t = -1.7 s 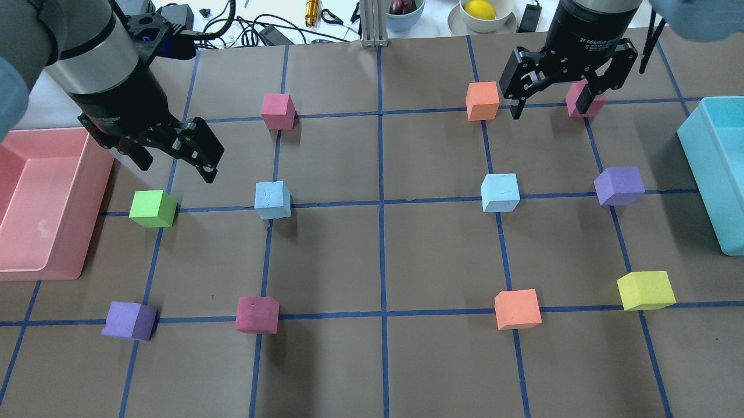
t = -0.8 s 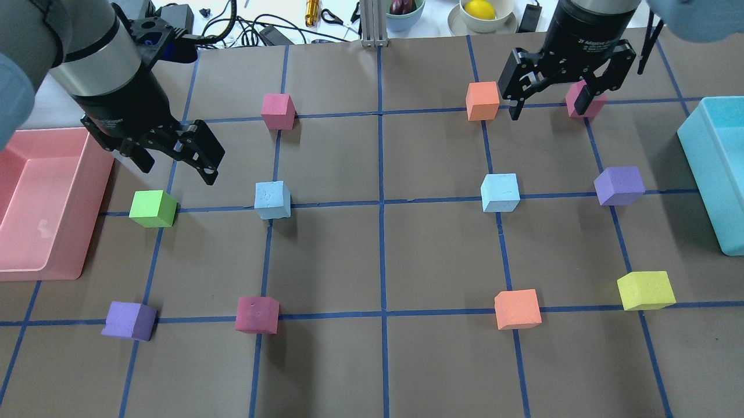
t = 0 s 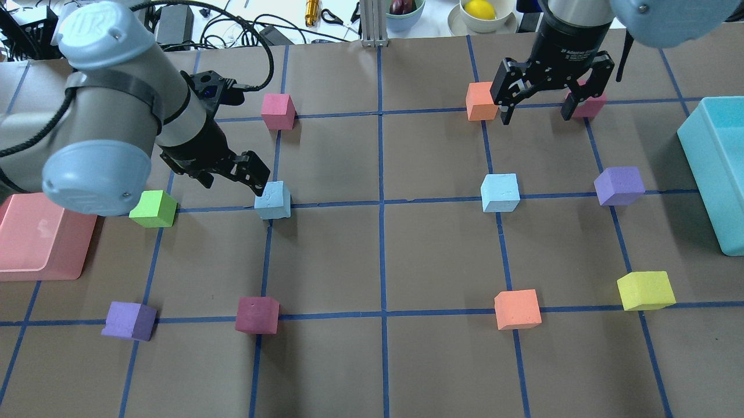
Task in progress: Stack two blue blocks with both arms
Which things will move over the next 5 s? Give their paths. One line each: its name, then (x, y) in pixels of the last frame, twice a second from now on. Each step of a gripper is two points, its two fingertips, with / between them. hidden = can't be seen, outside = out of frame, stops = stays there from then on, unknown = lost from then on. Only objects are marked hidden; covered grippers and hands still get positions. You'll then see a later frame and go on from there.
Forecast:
light blue block: (272, 200) (272, 200) (272, 200) (271, 200) (269, 202) (266, 200) (262, 194) (259, 182) stops
light blue block: (500, 193) (500, 193) (500, 193) (499, 192) (498, 191) (467, 195) (412, 214) (374, 242) (376, 256) stops
robot's left gripper: (213, 184)/(260, 190) (234, 188)/(276, 194) (249, 189)/(289, 193) (255, 189)/(293, 193) (244, 199)/(282, 204) (246, 198)/(280, 203) (250, 191)/(272, 195) (248, 180)/(270, 183) stops
robot's right gripper: (507, 120)/(563, 116) (490, 125)/(537, 121) (480, 161)/(523, 158) (480, 187)/(521, 184) (486, 188)/(513, 186) (469, 178)/(495, 179) (402, 207)/(429, 210) (364, 238)/(389, 239) (367, 251)/(391, 252) (370, 257)/(394, 258) (360, 245)/(403, 247)

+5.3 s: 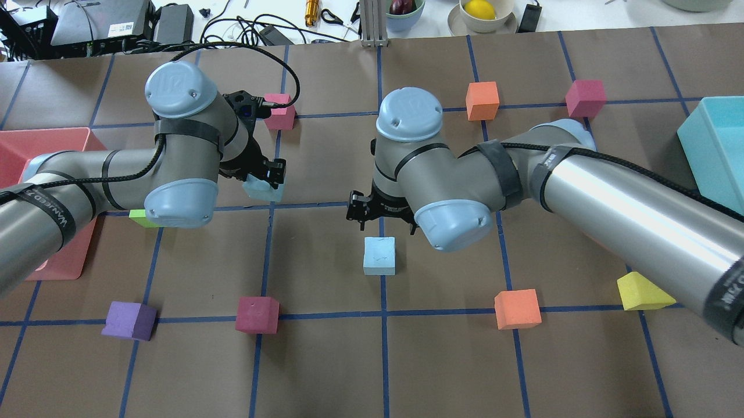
light blue block: (265, 185) (300, 193) (341, 212) (355, 226) (369, 240) (374, 245) stops
robot's left gripper: (254, 182)/(276, 184) (289, 191)/(312, 193) (329, 209)/(353, 212) (353, 226)/(378, 230) (358, 238)/(383, 241) (362, 243)/(387, 247) (364, 245)/(388, 249) (347, 242)/(393, 249) (330, 209)/(384, 213) (261, 169)/(313, 173) (197, 147)/(250, 152)
robot's right gripper: (368, 225)/(413, 229) (430, 176)/(479, 181) (479, 132)/(535, 137) (497, 112)/(556, 120) (503, 110)/(565, 118) (513, 108)/(576, 111) (521, 136)/(587, 138) stops

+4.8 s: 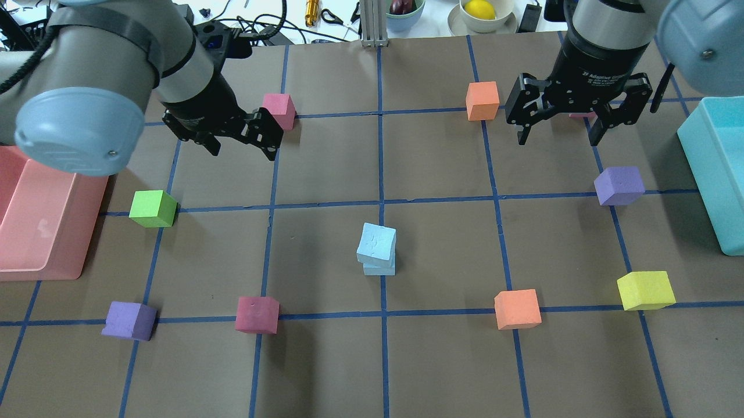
robot's left gripper: (222, 152)/(274, 156) (173, 145)/(229, 151) (155, 143)/(214, 149) (158, 149)/(216, 154) (164, 162)/(220, 167) (164, 165)/(220, 170) (158, 164)/(216, 169) (160, 173)/(217, 178) (158, 173)/(215, 177) (152, 169)/(211, 175) (153, 168)/(211, 176)
robot's right gripper: (524, 140)/(589, 141) (522, 138)/(587, 139) (520, 125)/(586, 127) stops

